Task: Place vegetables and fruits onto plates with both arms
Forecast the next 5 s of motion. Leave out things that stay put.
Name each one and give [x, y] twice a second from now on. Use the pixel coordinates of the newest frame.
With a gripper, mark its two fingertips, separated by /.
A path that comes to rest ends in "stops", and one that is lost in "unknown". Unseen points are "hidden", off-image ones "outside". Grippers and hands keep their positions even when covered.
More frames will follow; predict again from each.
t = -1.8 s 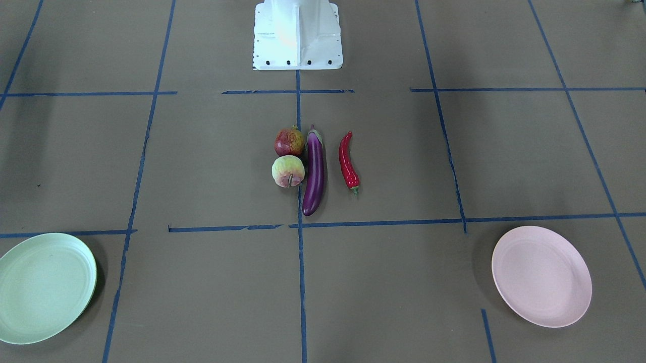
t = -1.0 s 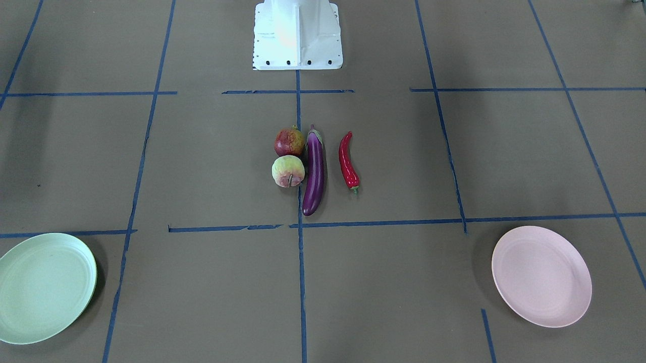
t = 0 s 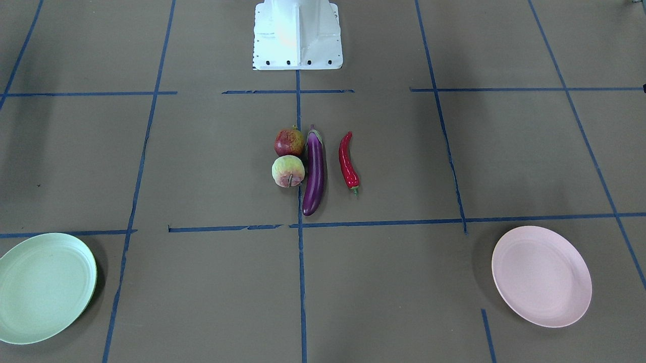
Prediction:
red pomegranate: [290, 142] [290, 142] [290, 142] [290, 142] [290, 142] [290, 142] [290, 142] [290, 142] [289, 142] [280, 141] [236, 136]
robot's right gripper: outside outside [3, 132]/outside [109, 136]/[72, 145] [225, 132]/[190, 134] [294, 141]/[262, 134] [301, 143]/[268, 133] [301, 143]/[269, 133] [302, 146]/[271, 136] [300, 146]/[275, 138] [257, 123]/[230, 116]

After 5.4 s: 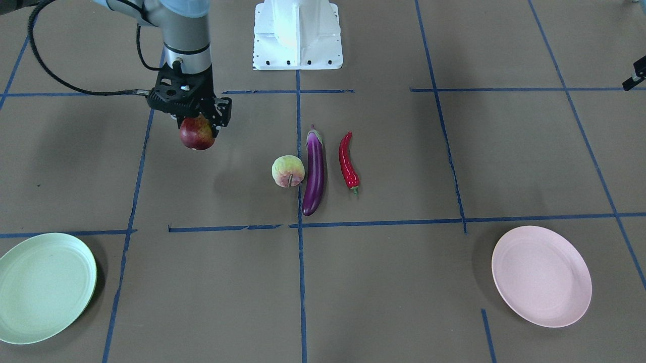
red pomegranate: [198, 132] [134, 180] [70, 227] [40, 249] [30, 258] [19, 266] stops
purple eggplant: [314, 172] [314, 172] [314, 172] [314, 172] [314, 172] [314, 172] [314, 172] [314, 172] [314, 172] [313, 172] [356, 191]
robot's left gripper: outside/[624, 88] [590, 117]/[559, 108] [500, 143]/[466, 134] [411, 162]/[376, 158] [384, 173]/[349, 170] [358, 181]/[323, 179] [345, 182]/[310, 178] [336, 164]/[302, 156] [329, 153]/[298, 145] [322, 153]/[308, 150] [340, 144]/[330, 142]
robot's right gripper: [213, 135]/[183, 129] [152, 175]/[116, 168] [90, 221]/[51, 217] [45, 266]/[7, 263] [29, 268]/outside [35, 267]/outside [36, 262]/outside [39, 257]/outside [33, 232]/outside [40, 189]/outside [38, 185]/outside

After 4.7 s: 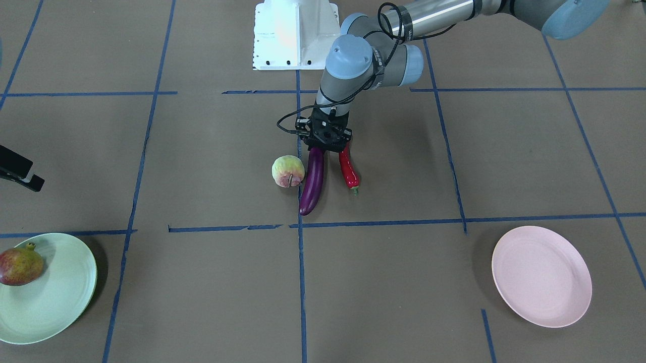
green-pink peach: [288, 171] [288, 171] [288, 171] [288, 171] [288, 171] [288, 171] [288, 171] [288, 171] [287, 172] [281, 175] [275, 179]
purple eggplant: [313, 172] [385, 204] [458, 235] [512, 260] [534, 273] [538, 273] stops
robot's left gripper: [323, 152]/[311, 149] [355, 142]/[344, 140] [426, 178]/[415, 180] [505, 232]/[494, 235] [530, 242]/[518, 244] [551, 240]/[516, 245] [552, 230]/[519, 236] [542, 224]/[511, 232] [539, 222]/[508, 230] [531, 219]/[500, 226] [461, 203]/[429, 207]
robot's right gripper: [40, 186]/outside [39, 184]/outside [82, 165]/[40, 166] [176, 140]/[137, 137] [226, 130]/[189, 127] [241, 130]/[204, 127] [276, 146]/[241, 140] [298, 156]/[263, 152] [300, 159]/[264, 162] [302, 166]/[268, 170] [301, 172]/[272, 175]

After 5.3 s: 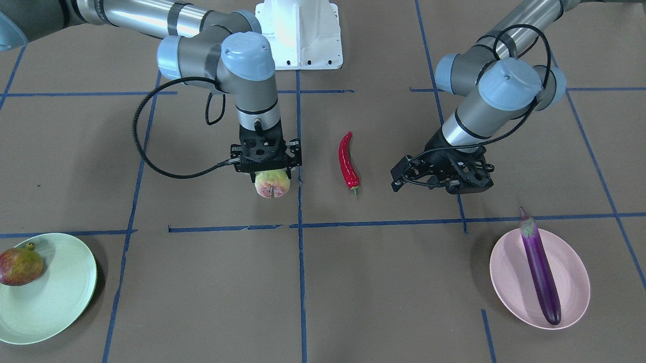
green-pink peach: [272, 181] [175, 229] [109, 265] [68, 292] [45, 308] stops
red chili pepper: [347, 163] [347, 163] [347, 163] [347, 163] [347, 163] [358, 171] [377, 183] [471, 224] [536, 258] [528, 269] [526, 272]
robot's left gripper: [429, 188]/[397, 190] [395, 177]/[363, 176] [375, 170]/[343, 168] [366, 164]/[333, 164] [360, 160]/[329, 160] [348, 161]/[335, 161] [370, 177]/[360, 178] [476, 224]/[466, 227] [541, 254]/[532, 257] [522, 261]/[512, 264] [535, 260]/[505, 266]
robot's right gripper: [288, 177]/[257, 180] [206, 219]/[169, 220] [92, 274]/[50, 271] [49, 298]/outside [42, 296]/outside [51, 233]/[3, 233] [87, 172]/[42, 174] [95, 146]/[51, 149] [110, 139]/[67, 141] [115, 138]/[73, 140] [115, 137]/[73, 140]

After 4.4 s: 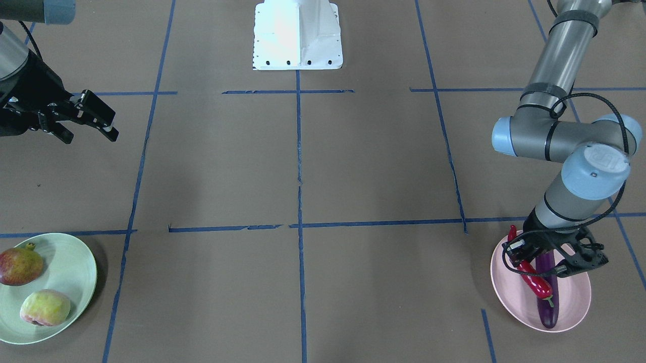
robot's left gripper: [524, 261]/[515, 263] [530, 260]/[505, 265] [552, 262]/[518, 269] [600, 238]/[563, 235] outside/[624, 197] outside/[643, 161] outside outside/[638, 99] outside/[637, 91] outside/[639, 85] outside/[640, 87]
robot's right gripper: [115, 138]/[73, 140] [115, 137]/[73, 140] [108, 138]/[66, 140] [44, 142]/outside outside outside outside outside outside stops

